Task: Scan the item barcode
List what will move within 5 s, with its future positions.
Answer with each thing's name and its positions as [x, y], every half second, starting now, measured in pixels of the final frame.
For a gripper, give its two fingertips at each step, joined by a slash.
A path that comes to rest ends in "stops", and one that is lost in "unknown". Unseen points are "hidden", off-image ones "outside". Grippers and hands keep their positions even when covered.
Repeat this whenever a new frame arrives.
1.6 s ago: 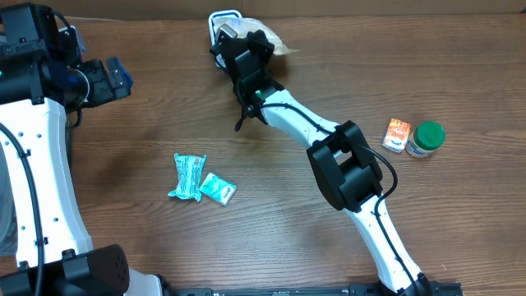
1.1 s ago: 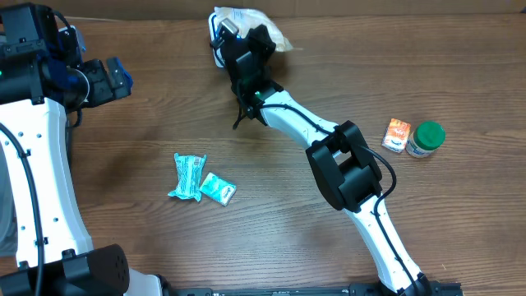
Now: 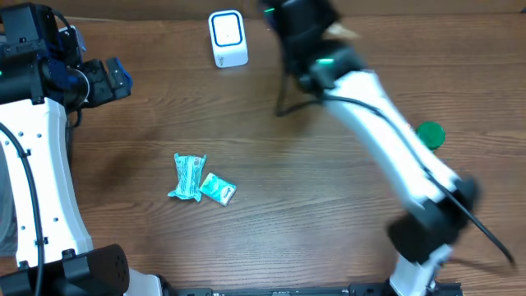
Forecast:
beige and brown snack pouch: [322, 26] [341, 80] [361, 133] [372, 135] [372, 131] stops
small teal tissue pack: [218, 189] [218, 189] [218, 189] [218, 189] [218, 189] [218, 189] [218, 189] hidden [218, 181] [218, 181] [224, 178]
robot's right gripper: [319, 9]/[319, 9] [365, 94]/[365, 94] [366, 131]/[366, 131] [378, 127]/[406, 132] [373, 115]/[401, 121] [290, 136]/[305, 134] [242, 176]/[242, 176] [208, 208]/[208, 208] [228, 197]/[228, 197] [252, 167]/[252, 167] [219, 172]/[219, 172]

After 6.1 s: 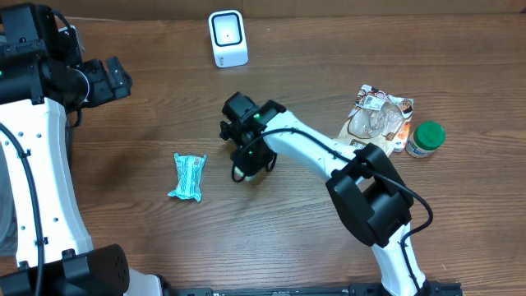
small teal tissue pack: [245, 167] [254, 156] [257, 154] [260, 154] [264, 154] [266, 154] [266, 154] [258, 137] [249, 116] [245, 105] [245, 100]
robot's right gripper: [246, 171]/[250, 168] [254, 154]/[257, 148] [233, 143]/[233, 143] [254, 161]/[254, 161] [266, 140]/[270, 140] [272, 156]/[281, 156] [272, 161]/[277, 162] [275, 162]/[275, 162] [258, 123]/[258, 123] [255, 108]/[255, 108] [255, 108]/[255, 108]

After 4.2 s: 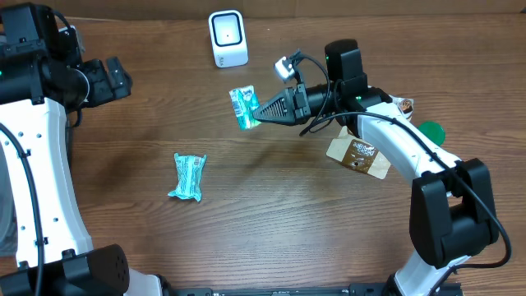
small teal tissue pack: [245, 108] [245, 103] [245, 101] [270, 73] [283, 45] [247, 19] [231, 15] [229, 23] [226, 24] [257, 45] [333, 89]
robot's right gripper: [255, 117]/[255, 117] [255, 107]/[255, 107] [256, 113]/[256, 113] [277, 132]/[277, 132] [296, 39]/[296, 39] [246, 16]/[247, 16] [238, 31]/[238, 31] [241, 30]/[241, 30] [243, 32]/[243, 32] [266, 51]/[266, 51] [362, 93]/[362, 93]

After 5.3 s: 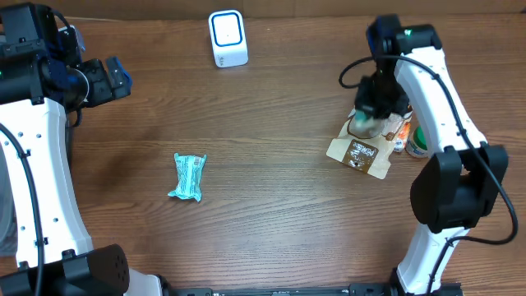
small teal tissue pack: [367, 116] [376, 124] [386, 132] [386, 132] [386, 132] hidden [386, 132] stops
teal wipes packet with crimped ends: [188, 177] [188, 177] [188, 177] [188, 177] [188, 177] [188, 177] [188, 177] [188, 177] [188, 177] [199, 175] [219, 172]
robot's right gripper: [374, 122]/[374, 122] [386, 133]/[399, 138] [378, 119]/[397, 125] [331, 98]/[351, 103] [278, 115]/[298, 115] [273, 137]/[291, 138] [228, 154]/[247, 152] [177, 185]/[197, 179] [183, 193]/[201, 186] [195, 193]/[199, 192] [220, 183]/[220, 183]

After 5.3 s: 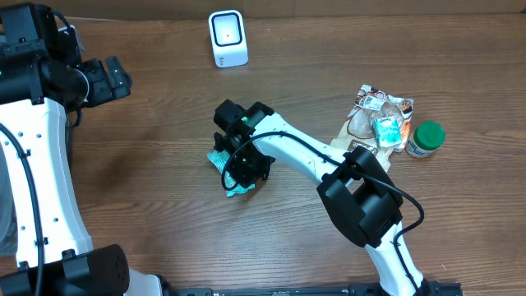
teal wipes packet with crimped ends: [231, 171] [235, 172] [236, 177] [237, 176] [242, 168] [246, 163] [247, 164] [250, 164] [256, 164] [263, 167] [266, 169]
robot's right gripper: [245, 183]/[246, 183] [246, 159]/[253, 154] [232, 169]/[237, 169] [222, 173]/[239, 173] [227, 174]/[241, 161] [241, 153]/[252, 151] [237, 166]/[248, 167] [238, 164]/[257, 166] [235, 169]/[263, 166] [252, 155]/[271, 152] [258, 156]/[268, 151]

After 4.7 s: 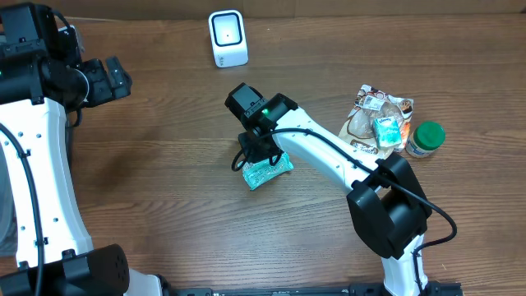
teal wipes packet with crimped ends: [266, 169] [266, 169] [267, 172] [269, 173] [269, 173] [267, 176] [265, 180] [265, 180] [251, 170] [260, 168] [268, 169]
robot's right gripper: [256, 155]/[267, 151] [258, 155]/[267, 151] [261, 159]/[269, 156] [261, 149]/[270, 146] [269, 158]/[278, 158] [269, 164]/[276, 164] [259, 156]/[274, 155] [262, 185]/[273, 185] [251, 174]/[259, 174] [245, 172]/[265, 172] [263, 160]/[278, 159]

